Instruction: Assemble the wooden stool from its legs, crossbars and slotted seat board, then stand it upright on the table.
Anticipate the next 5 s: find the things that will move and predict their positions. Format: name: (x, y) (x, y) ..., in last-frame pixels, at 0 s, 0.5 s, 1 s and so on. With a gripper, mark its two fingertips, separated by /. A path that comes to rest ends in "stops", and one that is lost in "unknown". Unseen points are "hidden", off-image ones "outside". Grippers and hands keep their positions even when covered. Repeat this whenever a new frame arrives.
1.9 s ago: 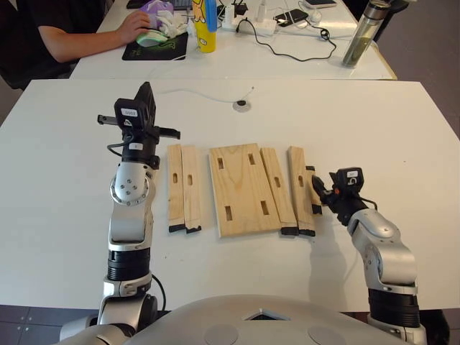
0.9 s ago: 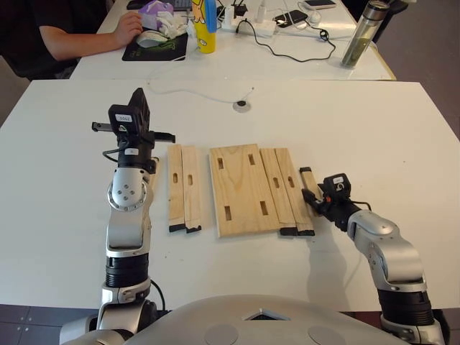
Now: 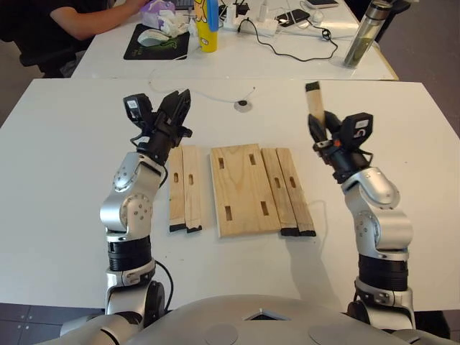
short wooden crossbar with black ends: (317, 113) (262, 131) (247, 143) (241, 143) (202, 135) (180, 154) (176, 166) (174, 168) (181, 165) (185, 165) (188, 165)
left gripper: (178, 91)/(188, 89) (235, 103)/(240, 106) (233, 111)/(245, 115) (226, 110)/(239, 116) (181, 105)/(194, 110) (155, 128)/(167, 131) (152, 142)/(163, 145) (149, 144)/(160, 147) (169, 139)/(177, 142) (180, 140)/(188, 143) (185, 141)/(193, 144)
right gripper: (310, 114)/(325, 111) (254, 135)/(267, 127) (238, 144)/(250, 136) (234, 146)/(246, 137) (267, 153)/(280, 146) (279, 150)/(293, 146) (281, 150)/(294, 146) (278, 149)/(292, 145) (272, 149)/(286, 144) stops

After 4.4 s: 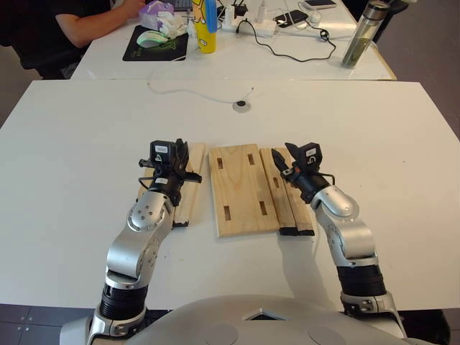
left gripper: (179, 139)/(186, 142) (186, 145)/(193, 148) (179, 123)/(193, 128) (181, 100)/(195, 104) (196, 72)/(200, 73) (197, 82)/(201, 83) (188, 78)/(192, 80) (194, 92)/(198, 93) (195, 130)/(201, 133) (186, 152)/(197, 159) (178, 174)/(192, 185)
right gripper: (272, 148)/(285, 143) (272, 149)/(285, 144) (273, 154)/(286, 148) (272, 154)/(285, 149) (270, 151)/(284, 146) (270, 150)/(284, 146) (271, 149)/(284, 144) (270, 150)/(283, 145) (278, 153)/(292, 149) (294, 156)/(308, 154) (309, 160)/(324, 160)

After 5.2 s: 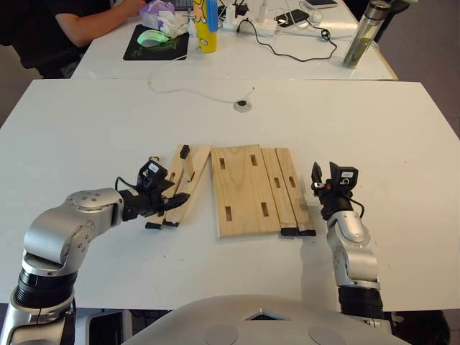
short wooden crossbar with black ends: (188, 163) (188, 146) (188, 129) (188, 111) (207, 95) (226, 79) (227, 93) (247, 114) (274, 145) (272, 167) (259, 176)
wooden leg with black tip: (188, 185) (191, 168) (193, 152) (195, 135) (232, 125) (268, 116) (269, 131) (291, 147) (320, 161) (319, 171) (305, 176)
left gripper: (175, 183)/(190, 195) (176, 174)/(193, 183) (178, 164)/(195, 171) (180, 155)/(197, 160) (201, 152)/(215, 160) (223, 149)/(233, 161) (222, 160)/(230, 174) (211, 156)/(216, 168) (202, 157)/(206, 165) (211, 176)/(215, 185) (194, 165)/(199, 173)
right gripper: (316, 162)/(331, 162) (309, 156)/(324, 156) (302, 151)/(317, 150) (295, 146)/(310, 144) (290, 116)/(299, 124) (285, 86)/(287, 105) (289, 101)/(285, 109) (307, 119)/(301, 118) (329, 141)/(324, 134) (322, 159)/(319, 145) (305, 171)/(303, 153)

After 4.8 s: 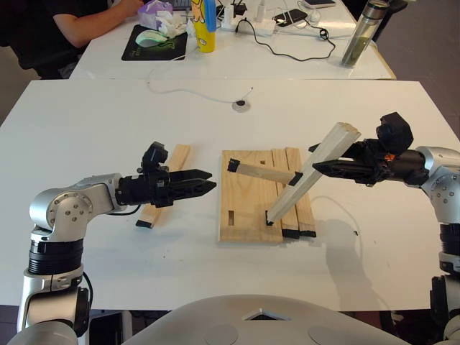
short wooden crossbar with black ends: (264, 172) (251, 181) (246, 172) (253, 147) (258, 138) (255, 138) (255, 137) (258, 138) (256, 139) (252, 138) (248, 138)
slotted wooden seat board: (250, 194) (244, 187) (243, 173) (250, 153) (253, 146) stops
wooden leg with black tip: (310, 174) (297, 179) (289, 171) (294, 147) (298, 137) (295, 136) (295, 136) (298, 137) (296, 139) (291, 140) (287, 141)
left gripper: (212, 175)/(216, 184) (166, 150)/(172, 157) (157, 154)/(163, 160) (199, 187)/(203, 192) (226, 185)/(229, 188) (241, 166)/(243, 169) (241, 164)/(243, 167) (242, 163)/(245, 166) stops
right gripper: (312, 165)/(309, 149) (294, 181)/(293, 160) (284, 177)/(285, 155) (288, 151)/(295, 132) (291, 159)/(302, 142) (285, 181)/(291, 166) (312, 64)/(316, 60) (305, 37)/(309, 35) (290, 86)/(293, 83) (298, 127)/(300, 125) (306, 169)/(308, 167)

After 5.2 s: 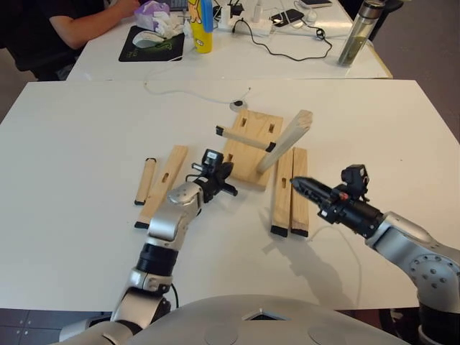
short wooden crossbar with black ends: (245, 139) (239, 139) (239, 139) (240, 139) (238, 140) (236, 141) (234, 142) (235, 142) (234, 142) (236, 145) (244, 158)
slotted wooden seat board: (251, 148) (250, 150) (250, 150) (251, 150) (249, 150) (247, 151) (245, 151) (245, 151) (244, 151) (244, 152) (245, 161)
wooden leg with black tip: (285, 143) (275, 149) (275, 149) (276, 149) (275, 149) (273, 148) (272, 148) (272, 148) (272, 148) (275, 149) (286, 158)
wooden leg with black tip: (282, 191) (285, 192) (283, 191) (284, 192) (287, 191) (289, 191) (292, 190) (298, 173) (304, 151) (314, 128) (334, 108)
wooden leg with black tip: (300, 191) (303, 192) (302, 192) (306, 191) (309, 190) (312, 189) (314, 188) stops
left gripper: (231, 162)/(234, 164) (226, 178)/(230, 179) (234, 175)/(237, 178) (236, 171)/(240, 173) (238, 169)/(242, 172) (239, 169)/(243, 171) (240, 169)/(244, 171) (226, 167)/(229, 169) (225, 168)/(228, 171) (226, 172)/(228, 175) (233, 187)/(236, 190)
right gripper: (290, 181)/(294, 178) (277, 222)/(291, 216) (269, 211)/(290, 207) (274, 215)/(296, 206) (278, 213)/(300, 206) (283, 210)/(302, 205) (287, 207)/(305, 204) (291, 191)/(308, 189) (296, 171)/(314, 170) (304, 151)/(323, 152) (321, 133)/(340, 136)

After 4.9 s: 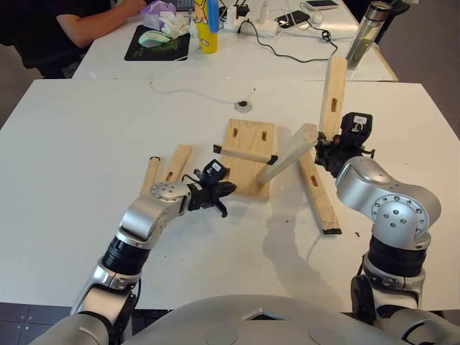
short wooden crossbar with black ends: (245, 155) (240, 171) stops
slotted wooden seat board: (247, 158) (241, 170) stops
wooden leg with black tip: (287, 155) (285, 172) stops
wooden leg with black tip: (332, 109) (340, 105) (343, 47) (291, 25) (248, 65) (224, 75) (221, 86) (223, 103) (205, 50) (177, 23) (142, 33)
left gripper: (234, 184)/(236, 187) (229, 199)/(232, 202) (199, 168)/(204, 184) (172, 16)/(178, 22) (197, 16)/(195, 0) (211, 29)/(206, 30) (203, 50)/(203, 55) (201, 71)/(200, 83) (147, 27)/(149, 31) (114, 2)/(118, 5) (112, 5)/(117, 14)
right gripper: (320, 134)/(339, 137) (324, 129)/(346, 133) (329, 80)/(352, 85) (283, 42)/(305, 40) (274, 117)/(287, 96) (272, 137)/(280, 112) (274, 144)/(281, 121) (274, 153)/(282, 126) (303, 161)/(308, 140) (299, 190)/(303, 174) (256, 241)/(261, 227)

